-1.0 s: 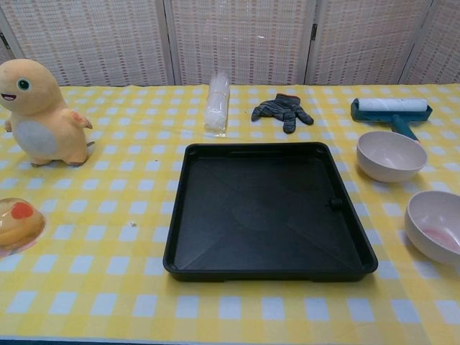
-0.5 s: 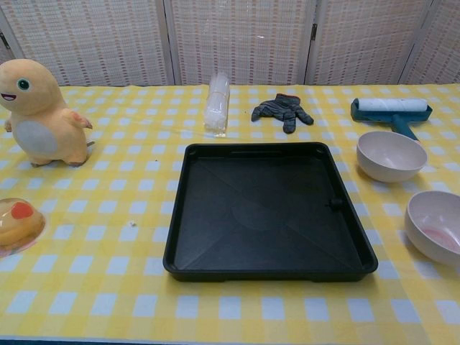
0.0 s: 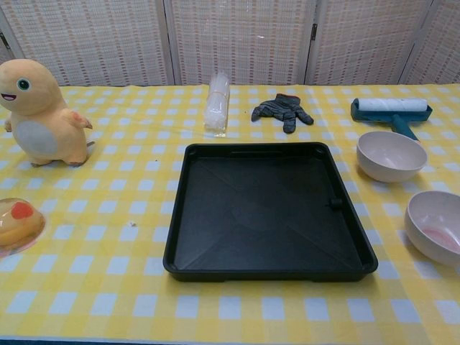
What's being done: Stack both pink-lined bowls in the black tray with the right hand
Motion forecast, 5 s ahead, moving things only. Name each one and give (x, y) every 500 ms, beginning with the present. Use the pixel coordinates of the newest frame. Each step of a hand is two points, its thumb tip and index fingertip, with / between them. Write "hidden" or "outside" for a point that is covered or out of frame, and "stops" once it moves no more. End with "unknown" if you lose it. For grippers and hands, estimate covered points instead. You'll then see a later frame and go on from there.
pale bowl with pink-stained bottom: (445, 227) (445, 227) (444, 225) (425, 209) (379, 177) (315, 172) (272, 182) (264, 185) stops
right robot hand: outside outside outside outside (393, 194)/(390, 187) (344, 198)/(341, 191) (300, 204)/(294, 195) (308, 199)/(281, 168) (380, 165)/(346, 123) (430, 161)/(406, 134) (416, 174)/(403, 159)

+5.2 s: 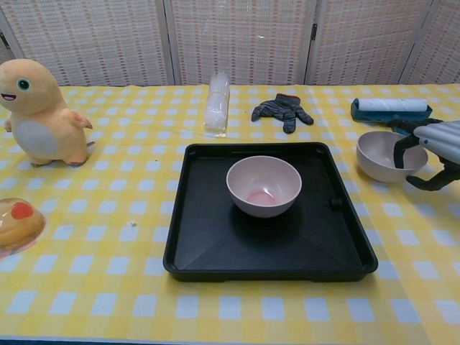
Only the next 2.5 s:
plain pale pink bowl: (392, 156) (387, 141) (331, 135) (282, 150) (260, 172) (264, 179)
right robot hand: (408, 178)/(400, 167) (401, 166)/(399, 155) (350, 163)/(348, 151) (307, 175)/(301, 164) (298, 185)/(284, 170) (338, 169)/(308, 139)

